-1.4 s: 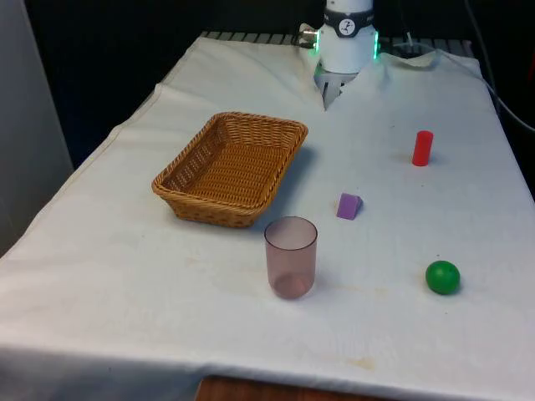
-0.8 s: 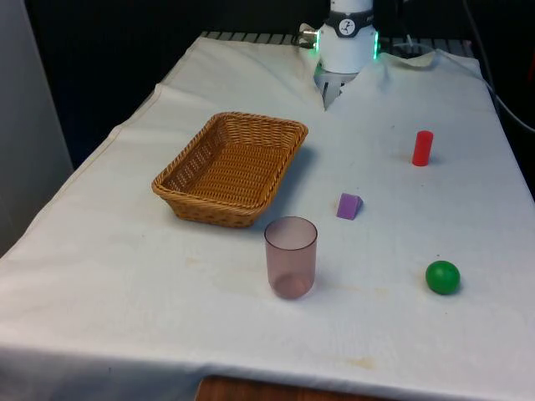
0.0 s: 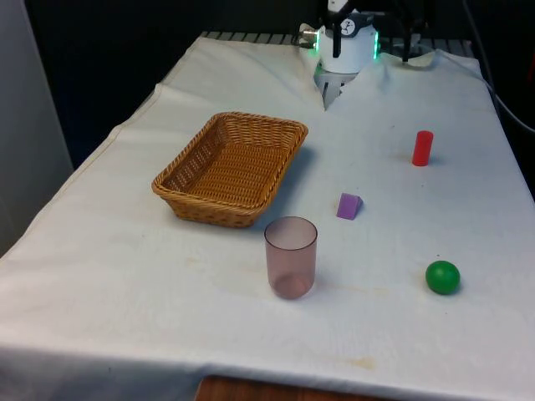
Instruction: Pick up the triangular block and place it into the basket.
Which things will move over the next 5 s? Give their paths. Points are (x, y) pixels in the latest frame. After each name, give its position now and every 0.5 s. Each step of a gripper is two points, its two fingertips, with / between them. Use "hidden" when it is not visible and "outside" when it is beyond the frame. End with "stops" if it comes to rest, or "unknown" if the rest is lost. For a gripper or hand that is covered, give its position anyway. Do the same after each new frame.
purple triangular block: (349, 206) (349, 206) (349, 206) (349, 206) (349, 206) (349, 206) (352, 207) (355, 198) (355, 180) (353, 150) (326, 132)
black two-finger gripper: (336, 57)/(405, 61) (344, 88)/(410, 94) (346, 119)/(407, 129) (339, 149)/(397, 163) (334, 171)/(391, 186) (331, 185)/(386, 200) (339, 199)/(372, 209) (343, 193)/(368, 201) (344, 175)/(365, 182) (342, 147)/(364, 154) (315, 129)/(336, 136)

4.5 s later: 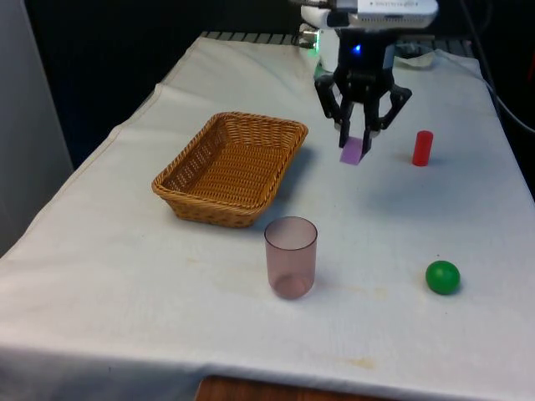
purple triangular block: (353, 150) (326, 132) (297, 127) (265, 128) (245, 148) (227, 171) (227, 171) (218, 166) (216, 174) stops
black two-finger gripper: (342, 147)/(364, 154) (315, 129)/(336, 136) (288, 123)/(309, 130) (257, 124)/(277, 131) (237, 142)/(256, 150) (220, 165)/(238, 173) (219, 165)/(237, 174) (209, 158)/(248, 173) (213, 155)/(259, 174) (211, 153)/(257, 170) (211, 129)/(260, 145)

